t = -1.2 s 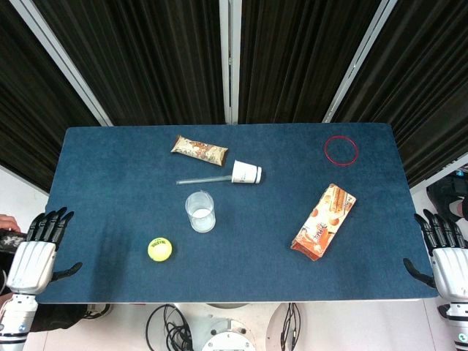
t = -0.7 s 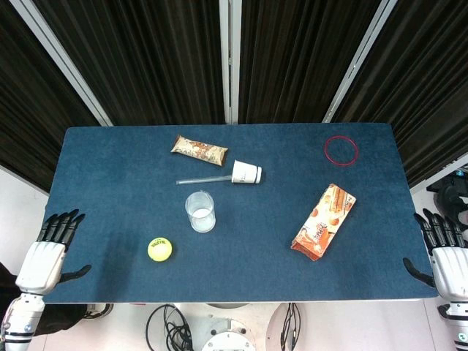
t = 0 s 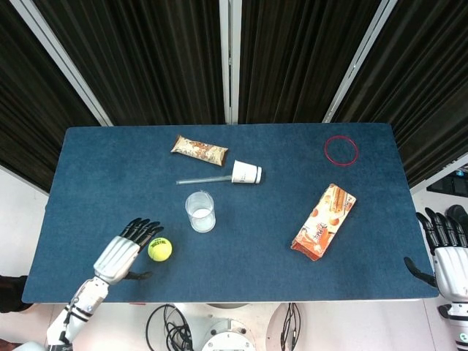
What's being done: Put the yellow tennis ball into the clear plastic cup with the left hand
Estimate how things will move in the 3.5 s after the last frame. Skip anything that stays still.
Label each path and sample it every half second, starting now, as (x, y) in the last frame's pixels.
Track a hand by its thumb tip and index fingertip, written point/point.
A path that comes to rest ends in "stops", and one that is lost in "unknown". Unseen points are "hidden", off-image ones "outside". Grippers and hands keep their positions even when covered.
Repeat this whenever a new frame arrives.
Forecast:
yellow tennis ball: (159, 249) (159, 249) (157, 249) (147, 222) (177, 210) (195, 205) (197, 204) (201, 219)
left robot hand: (151, 273)/(162, 228) (157, 272)/(170, 235) (159, 265)/(168, 242) (155, 236)/(158, 211) (183, 224)/(188, 199) (202, 220)/(208, 195) (204, 218)/(209, 195) (202, 218)/(212, 176)

